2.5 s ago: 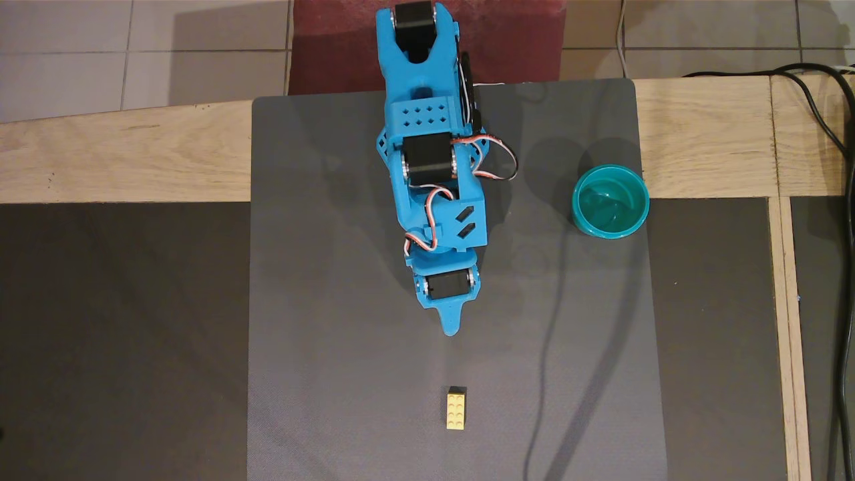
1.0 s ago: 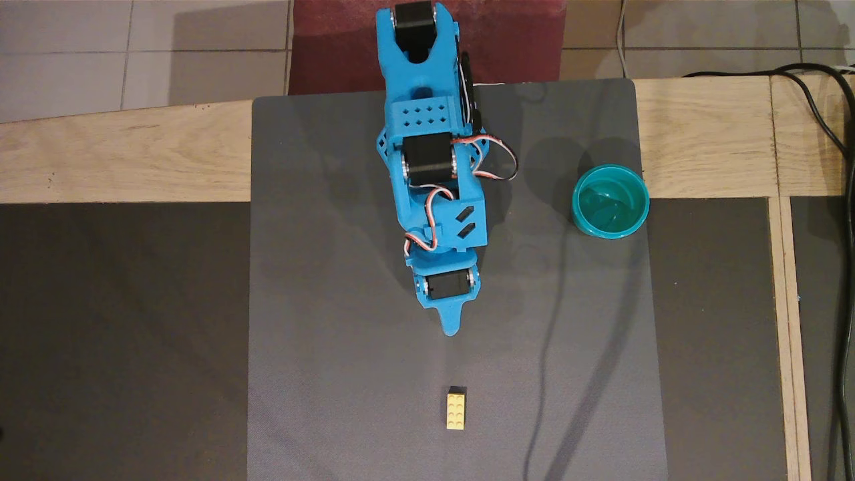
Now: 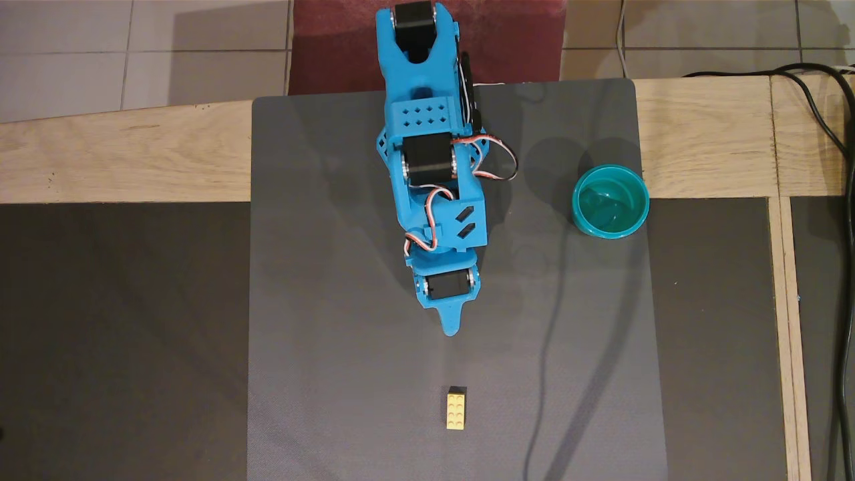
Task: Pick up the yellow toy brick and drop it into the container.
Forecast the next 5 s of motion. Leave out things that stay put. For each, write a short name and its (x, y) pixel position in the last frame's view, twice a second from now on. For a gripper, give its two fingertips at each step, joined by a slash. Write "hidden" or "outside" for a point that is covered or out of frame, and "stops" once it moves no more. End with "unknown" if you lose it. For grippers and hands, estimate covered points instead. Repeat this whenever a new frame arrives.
blue robot gripper: (450, 333)/(449, 327) (465, 335)/(463, 330) (481, 387)/(478, 380) (482, 423)/(480, 415) (471, 423)/(469, 415) (486, 409)/(480, 404) (484, 404)/(474, 405) (464, 401)/(454, 402) (469, 406)/(443, 402) (489, 414)/(441, 406) (480, 409)/(434, 405)

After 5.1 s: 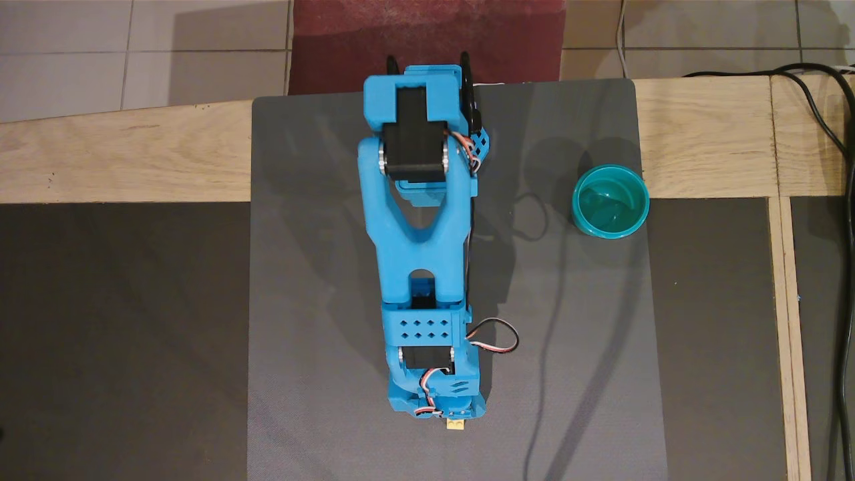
yellow toy brick: (456, 409) (441, 409) (513, 373) (582, 266) (607, 224) (620, 198) (627, 179) (626, 178) (606, 197) hidden (596, 206)
blue robot gripper: (478, 408)/(433, 405) (452, 406)/(432, 406) (524, 366)/(501, 371) (594, 258)/(569, 267) (619, 216)/(593, 226) (632, 190)/(607, 200) (639, 172)/(613, 181) (639, 172)/(612, 181) (635, 178)/(602, 188) (601, 305)/(583, 305) (461, 403)/(459, 395)

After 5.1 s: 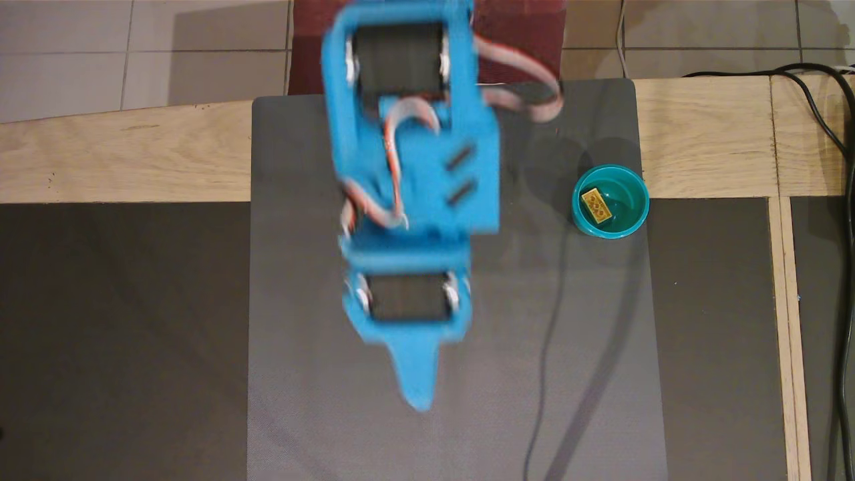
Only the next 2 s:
blue robot gripper: (421, 408)/(421, 400) (419, 326)/(419, 321) (426, 329)/(426, 324) (431, 340)/(431, 335) (432, 342)/(432, 337)

